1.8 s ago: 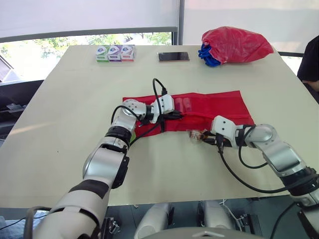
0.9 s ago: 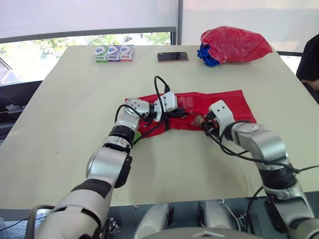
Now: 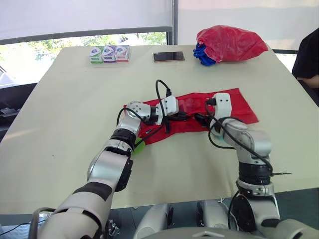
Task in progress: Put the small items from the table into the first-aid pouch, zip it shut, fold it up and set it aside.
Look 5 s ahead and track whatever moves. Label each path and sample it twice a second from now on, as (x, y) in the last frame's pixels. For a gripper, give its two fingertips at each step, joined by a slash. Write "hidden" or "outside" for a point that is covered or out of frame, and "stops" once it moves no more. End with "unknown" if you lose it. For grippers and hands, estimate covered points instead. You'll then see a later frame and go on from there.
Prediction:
red first-aid pouch: (189, 114) (189, 114) (187, 113) (179, 114) (169, 113) (170, 112) (170, 111) (170, 110) (169, 110) (168, 110) (167, 110)
small clear packet with brown contents: hidden hidden hidden (183, 106) (174, 106) hidden hidden (177, 101) (176, 101) stops
green ring zipper pull: (134, 146) (133, 145) (131, 146) (116, 141) (104, 135) (104, 132) (105, 131) (106, 131) (105, 131) (103, 130) (101, 130)
left gripper: (188, 117)/(188, 118) (188, 117)/(188, 118) (186, 117)/(186, 118) (172, 118)/(172, 120) (161, 116)/(161, 118) (178, 104)/(178, 120) (190, 101)/(192, 117) (201, 103)/(204, 112) (203, 106)/(206, 111) (204, 108)/(205, 112) (204, 111)/(204, 113)
right gripper: (193, 116)/(196, 114) (193, 127)/(198, 115) (192, 128)/(195, 117) (229, 139)/(236, 129) (274, 145)/(291, 122) (265, 140)/(282, 118) (260, 136)/(277, 115) (256, 132)/(275, 112) (250, 135)/(266, 115) (244, 139)/(256, 120) (238, 144)/(246, 125)

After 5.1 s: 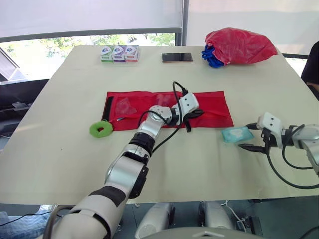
red first-aid pouch: (166, 110) (170, 111) (176, 113) (184, 117) (185, 119) (192, 122) (198, 124) (198, 124) (227, 127) stops
small clear packet with brown contents: (174, 101) (176, 102) (182, 104) hidden hidden (202, 112) (205, 115) (203, 116) (232, 120) stops
light blue tissue pack: (237, 135) (232, 136) (225, 125) (227, 122) (226, 115) (232, 115) (240, 121) (238, 121) (268, 121) stops
green ring zipper pull: (101, 129) (103, 129) (109, 129) (115, 131) (118, 135) (123, 136) (128, 137) hidden (152, 144) stops
left gripper: (204, 111)/(204, 113) (207, 112)/(207, 114) (213, 114)/(213, 116) (223, 120)/(223, 122) (227, 119)/(227, 121) (234, 123)/(234, 125) (239, 126)/(242, 134) (207, 104)/(208, 128) (167, 118)/(166, 143) (154, 114)/(161, 133) (149, 117)/(159, 126)
right gripper: (237, 145)/(244, 126) (239, 144)/(243, 136) (230, 134)/(233, 131) (224, 126)/(226, 123) (221, 125)/(223, 122) (227, 136)/(240, 129) (253, 142)/(275, 138) (256, 148)/(259, 146) (288, 141)/(291, 137) (287, 146)/(305, 135) (250, 137)/(266, 115)

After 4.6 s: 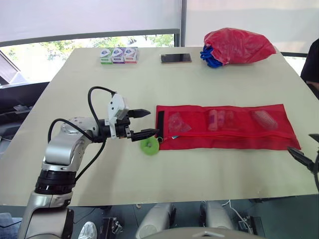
red first-aid pouch: (226, 127) (228, 127) (227, 127) (227, 127) (228, 127) (229, 127) (229, 127) (221, 126) (207, 125) (190, 125) (187, 125)
small clear packet with brown contents: (230, 119) (232, 120) (231, 120) hidden hidden hidden (232, 119) (227, 118) (214, 119) (198, 119) (195, 118)
light blue tissue pack: (265, 120) (267, 121) (266, 120) hidden hidden hidden (268, 119) (262, 119) (248, 119) (235, 120) (231, 119)
green ring zipper pull: (150, 145) (151, 144) (150, 144) (152, 145) (156, 147) (161, 149) (169, 146) (193, 137) (227, 139) (266, 139) (262, 138)
left gripper: (151, 113)/(159, 130) (148, 118)/(159, 124) (163, 120)/(166, 123) (164, 122)/(165, 124) (164, 123)/(166, 125) (166, 123)/(166, 125) (165, 124)/(165, 126) (156, 126)/(157, 128) (142, 126)/(142, 128) (127, 127)/(127, 129) (123, 125)/(123, 127)
right gripper: (287, 147)/(308, 134) (241, 134)/(256, 110) (230, 130)/(245, 106) (212, 135)/(225, 111) (192, 140)/(201, 122) (171, 145)/(177, 135) (164, 143)/(168, 138) (191, 133)/(193, 130) (227, 135)/(229, 132) (267, 136)/(268, 133) (260, 136)/(269, 132)

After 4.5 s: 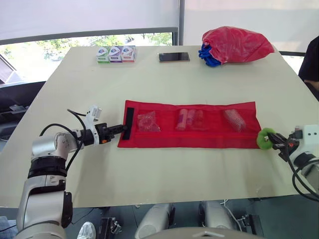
red first-aid pouch: (190, 125) (187, 125) (184, 125) (183, 124) (183, 124) (182, 124) (181, 124) (178, 124) (174, 123) (179, 123) (186, 125)
small clear packet with brown contents: (198, 119) (195, 118) (193, 118) (192, 117) (191, 117) (191, 116) (190, 116) (187, 116) (183, 116) (189, 118) (198, 120)
light blue tissue pack: (235, 120) (231, 119) (228, 119) (227, 118) (226, 116) (227, 115) (225, 114) (221, 114) (217, 113) (221, 112) (227, 111)
green ring zipper pull: (266, 139) (262, 138) (258, 138) (257, 136) (257, 133) (257, 131) (258, 128) (260, 126) (253, 127) (253, 121) (255, 112)
left gripper: (127, 127)/(127, 129) (123, 125)/(123, 127) (119, 123)/(120, 125) (135, 117)/(134, 129) (156, 110)/(153, 134) (166, 108)/(162, 137) (169, 107)/(164, 138) (171, 105)/(166, 136) (171, 105)/(166, 137) (169, 103)/(166, 133) (166, 100)/(165, 128)
right gripper: (267, 136)/(268, 133) (260, 136)/(269, 132) (253, 136)/(269, 131) (247, 138)/(264, 135) (242, 140)/(259, 141) (241, 139)/(257, 141) (242, 135)/(253, 136) (238, 130)/(242, 129) (239, 130)/(241, 129) (242, 126)/(244, 125) (245, 121)/(247, 119)

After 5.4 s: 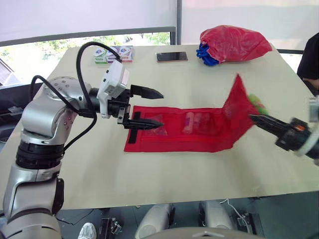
red first-aid pouch: (191, 125) (172, 129) (172, 129) (172, 129) (172, 129) (172, 130) (172, 131) (170, 130) (171, 127) (175, 121) (186, 123)
small clear packet with brown contents: (206, 122) (199, 125) hidden hidden hidden hidden hidden hidden hidden hidden hidden
green ring zipper pull: (257, 105) (201, 112) (190, 120) (188, 120) (188, 120) (188, 121) (188, 122) (188, 122) (187, 123) (185, 127) hidden
left gripper: (164, 97)/(164, 124) (160, 96)/(161, 123) (150, 100)/(154, 124) (139, 108)/(145, 122) (136, 113)/(139, 119) (135, 122)/(136, 124) (133, 130)/(133, 132) (130, 130)/(130, 132) (138, 119)/(138, 121) (160, 99)/(160, 101) (182, 105)/(182, 107)
right gripper: (248, 117)/(250, 115) (192, 128)/(194, 123) (192, 135)/(195, 120) (200, 127)/(206, 102) (198, 121)/(205, 95) (198, 120)/(205, 92) (197, 121)/(204, 93) (190, 120)/(195, 103) (182, 122)/(183, 119) (180, 126)/(181, 124) (188, 115)/(189, 112)

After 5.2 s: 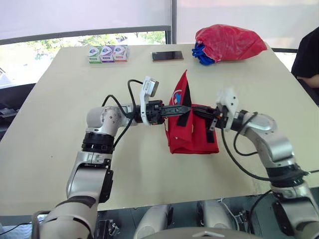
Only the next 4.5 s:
red first-aid pouch: (190, 123) (197, 125) (204, 127) (204, 127) (203, 127) (202, 129) (201, 129) stops
left gripper: (190, 108)/(191, 110) (203, 114)/(204, 116) (221, 126)/(222, 128) (226, 119)/(227, 131) (229, 119)/(230, 135) (226, 133)/(226, 135) (226, 114)/(226, 116) (216, 113)/(216, 115) (185, 99)/(185, 106) (155, 109)/(152, 133)
right gripper: (191, 110)/(192, 108) (226, 130)/(230, 122) (248, 144)/(258, 123) (251, 145)/(261, 124) (253, 146)/(263, 126) (255, 147)/(266, 127) (256, 146)/(267, 127) (254, 143)/(266, 123) (239, 136)/(251, 121) (218, 137)/(226, 131)

